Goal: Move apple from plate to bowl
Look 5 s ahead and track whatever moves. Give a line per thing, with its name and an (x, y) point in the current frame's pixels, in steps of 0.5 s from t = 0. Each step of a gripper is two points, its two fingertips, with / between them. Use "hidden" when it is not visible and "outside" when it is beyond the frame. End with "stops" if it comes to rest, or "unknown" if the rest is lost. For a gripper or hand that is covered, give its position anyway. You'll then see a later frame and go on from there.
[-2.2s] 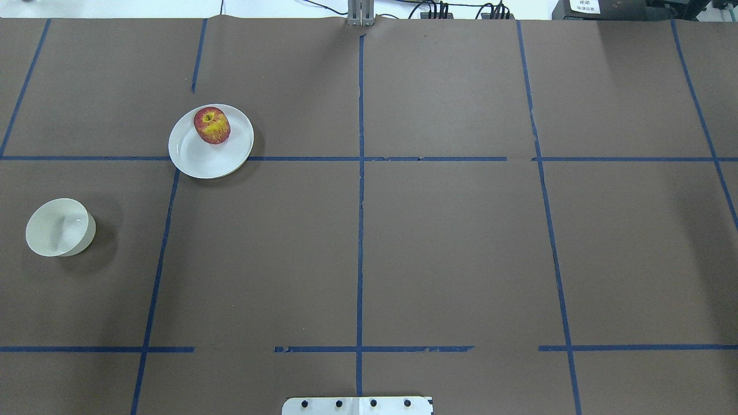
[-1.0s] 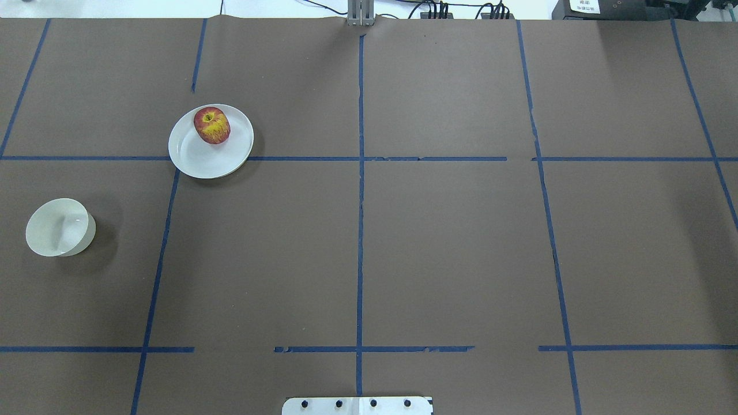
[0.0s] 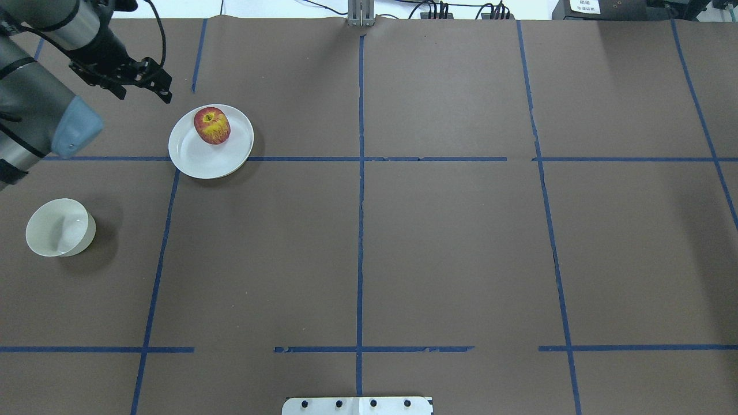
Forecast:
red and yellow apple: (212, 126) (212, 126) (212, 126) (212, 126) (212, 126) (208, 122) (165, 112) (114, 101) (89, 134) (66, 171) (43, 207)
robot's left gripper: (126, 95)/(168, 100) (174, 96)/(216, 97) (189, 113)/(229, 112) (193, 123)/(232, 121) (197, 129)/(235, 127) (197, 125)/(227, 123) (178, 104)/(208, 102) (108, 97)/(141, 100) (30, 139)/(66, 144) outside/(35, 176) (31, 202)/(63, 201)

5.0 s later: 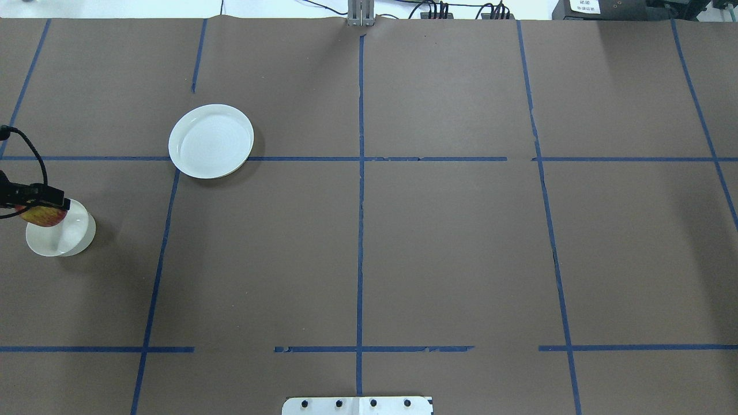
red and yellow apple: (42, 209) (49, 215) (56, 221) (61, 225) stops
robot's left gripper: (32, 203)/(65, 202) (39, 219)/(72, 218) (37, 221)/(71, 220) (30, 220)/(73, 219) (12, 224)/(54, 229) outside outside outside outside outside outside

